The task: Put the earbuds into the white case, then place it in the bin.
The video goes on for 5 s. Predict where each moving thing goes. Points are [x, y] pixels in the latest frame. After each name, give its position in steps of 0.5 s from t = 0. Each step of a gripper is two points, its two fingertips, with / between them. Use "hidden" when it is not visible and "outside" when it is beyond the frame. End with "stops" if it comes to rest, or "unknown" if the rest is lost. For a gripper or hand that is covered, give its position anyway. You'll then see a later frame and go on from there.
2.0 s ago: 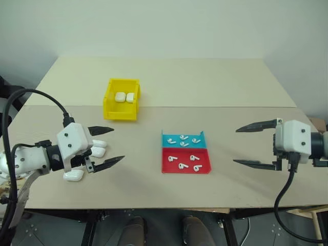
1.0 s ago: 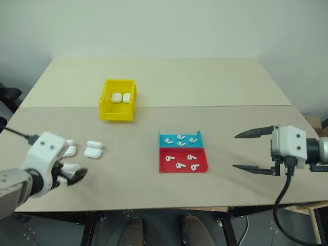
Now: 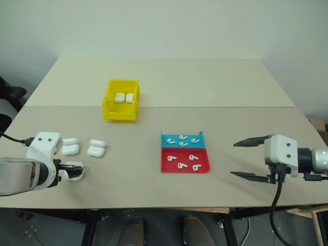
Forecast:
white earbud charging case: [74, 171] [74, 171] [74, 171] [75, 171] [106, 140] [157, 140] [152, 157] [150, 163] stops
left gripper: [56, 167]/[83, 171] [59, 170]/[84, 173] [62, 172]/[86, 174] [66, 173]/[85, 175] [96, 139]/[118, 146] [151, 134]/[166, 150] [147, 150]/[159, 169] [145, 154]/[157, 174] stops
right gripper: [233, 146]/[230, 172] [233, 146]/[230, 173] [233, 148]/[230, 175] [234, 149]/[230, 175] [236, 139]/[232, 166] [225, 142]/[230, 171] [202, 147]/[209, 173] [197, 153]/[201, 172] [196, 157]/[199, 172] [195, 160]/[198, 172] [195, 161]/[198, 172]

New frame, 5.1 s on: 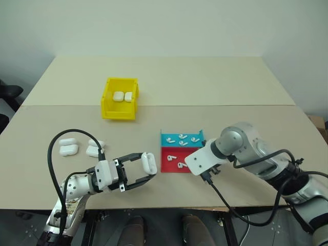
white earbud charging case: [149, 163] [149, 164] [150, 164] [150, 165] [150, 164] [151, 160] [155, 151] [166, 135] [173, 136] stops
white earbud: hidden hidden hidden hidden hidden hidden hidden [204, 95] [188, 112] [179, 124] [176, 127]
left gripper: [144, 154]/[156, 174] [145, 155]/[156, 175] [145, 155]/[157, 175] [145, 156]/[157, 175] [145, 155]/[157, 175] [146, 151]/[158, 171] [149, 143]/[163, 163] [161, 127]/[177, 150] [168, 126]/[184, 153] [167, 127]/[184, 154] [167, 129]/[183, 155]
right gripper: [195, 161]/[198, 172] [194, 162]/[197, 171] [194, 163]/[196, 171] [194, 164]/[196, 171] [194, 165]/[196, 171] [195, 163]/[198, 169] [198, 148]/[200, 155] [202, 89]/[199, 100] [183, 106]/[183, 120] [176, 117]/[175, 130] [173, 120]/[172, 133]

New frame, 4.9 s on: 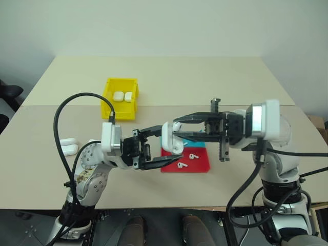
white earbud charging case: [172, 138] [172, 138] [172, 139] [171, 142] [153, 168] [157, 169] stops
white earbud: [176, 127] [176, 127] [175, 129] [175, 135] [155, 162] [160, 163] stops
left gripper: [167, 129]/[183, 155] [167, 129]/[183, 155] [167, 130]/[183, 156] [166, 132]/[181, 157] [151, 157]/[158, 180] [155, 158]/[163, 180] stops
right gripper: [173, 120]/[172, 133] [173, 120]/[172, 133] [172, 122]/[171, 134] [179, 128]/[179, 151] [192, 119]/[195, 133] [189, 128]/[194, 140] [189, 131]/[193, 142] [190, 133]/[194, 143] [191, 135]/[195, 143] [191, 136]/[195, 143] [192, 137]/[195, 143]

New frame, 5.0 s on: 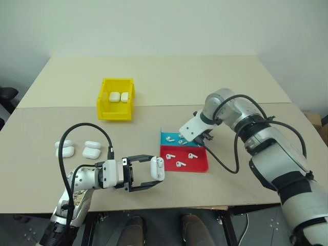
white earbud charging case: [158, 169] [158, 169] [160, 166] [168, 135] [174, 128] [175, 128] [177, 129] [180, 130] [189, 129] stops
white earbud: [160, 162] [161, 163] [162, 159] [170, 128] [176, 121] [178, 121] [179, 122] [180, 123] hidden hidden hidden
white earbud: hidden hidden [186, 131] [212, 97] [197, 119] [184, 129] [182, 133] [185, 136] [193, 134] hidden hidden
left gripper: [155, 158]/[163, 180] [156, 158]/[163, 181] [157, 154]/[166, 177] [162, 127]/[176, 149] [168, 121]/[185, 143] [170, 121]/[187, 144] [171, 122]/[188, 145] [174, 122]/[190, 144] [184, 120]/[196, 140] stops
right gripper: [192, 137]/[195, 143] [192, 137]/[195, 143] [187, 128]/[189, 134] [216, 91]/[210, 100] [200, 111]/[193, 123] [186, 121]/[180, 132] [183, 126]/[179, 137] [183, 127]/[182, 138] [182, 116]/[182, 119] [183, 118]/[182, 121] [184, 120]/[183, 122]

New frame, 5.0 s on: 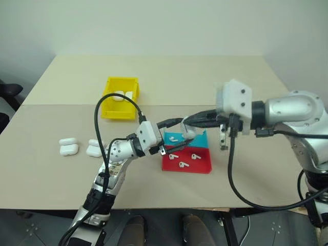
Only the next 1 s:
white earbud charging case: [188, 128] [121, 54] hidden
left gripper: [184, 119]/[194, 139] [113, 56]/[131, 58] [113, 82]/[140, 82]
right gripper: [184, 120]/[183, 122] [199, 110]/[198, 112] [201, 120]/[200, 122]

